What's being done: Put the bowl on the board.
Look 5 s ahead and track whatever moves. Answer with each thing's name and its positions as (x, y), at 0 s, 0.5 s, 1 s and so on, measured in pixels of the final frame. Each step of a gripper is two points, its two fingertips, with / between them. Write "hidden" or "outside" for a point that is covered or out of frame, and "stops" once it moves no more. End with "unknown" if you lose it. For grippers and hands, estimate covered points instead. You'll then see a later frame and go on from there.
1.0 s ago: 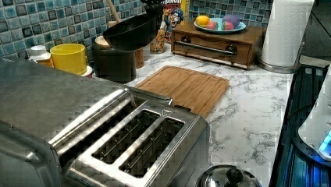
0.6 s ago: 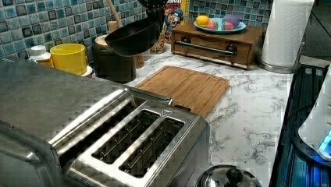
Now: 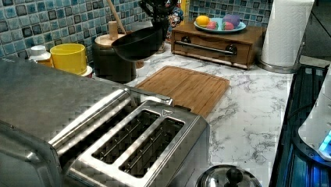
black bowl: (138, 44) (162, 50) (178, 54) (190, 58) (185, 65) (187, 67) (189, 65) (191, 67) stops
black robot gripper: (159, 40)/(162, 41) (181, 47)/(184, 48) (196, 52)/(199, 53) (208, 57)/(211, 58) (203, 63)/(206, 64) (204, 66)/(207, 67) (202, 64)/(209, 65) (198, 64)/(213, 66) (196, 64)/(209, 65) (192, 59)/(202, 60) (190, 58)/(199, 58)

